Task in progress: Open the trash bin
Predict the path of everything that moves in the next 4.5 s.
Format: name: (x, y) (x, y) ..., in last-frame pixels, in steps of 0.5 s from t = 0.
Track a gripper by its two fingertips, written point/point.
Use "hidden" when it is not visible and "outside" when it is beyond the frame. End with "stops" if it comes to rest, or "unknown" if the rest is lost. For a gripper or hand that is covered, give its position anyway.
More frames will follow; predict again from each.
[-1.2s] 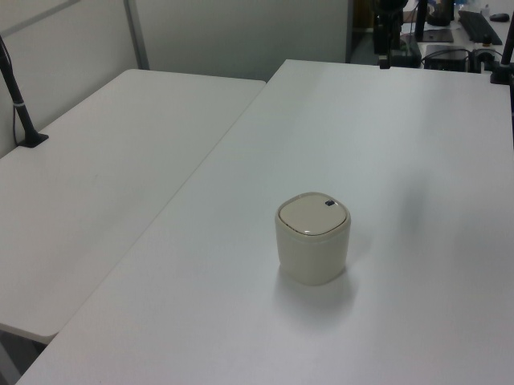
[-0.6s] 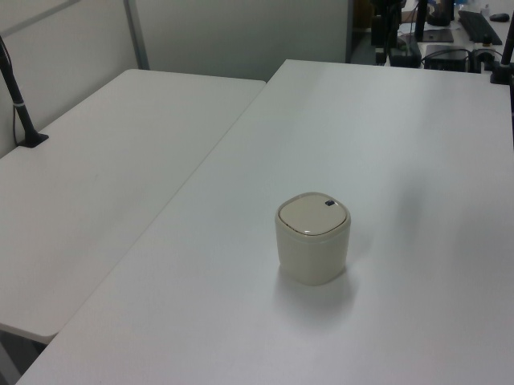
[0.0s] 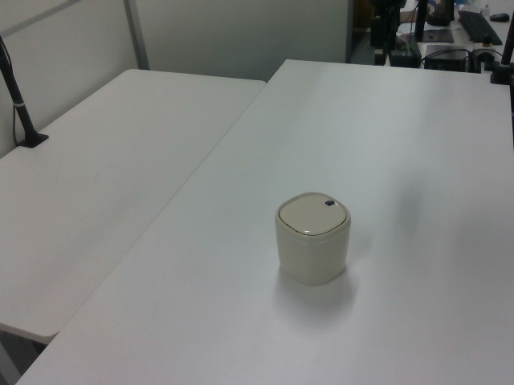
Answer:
gripper: (390, 51)/(380, 65) (387, 59)/(380, 69) (379, 78)/(379, 79) (351, 109)/(351, 109) (346, 149)/(346, 149) (331, 176)/(331, 177) (324, 193)/(324, 193) (318, 213)/(318, 213) (322, 173)/(322, 173) (358, 96)/(357, 104)

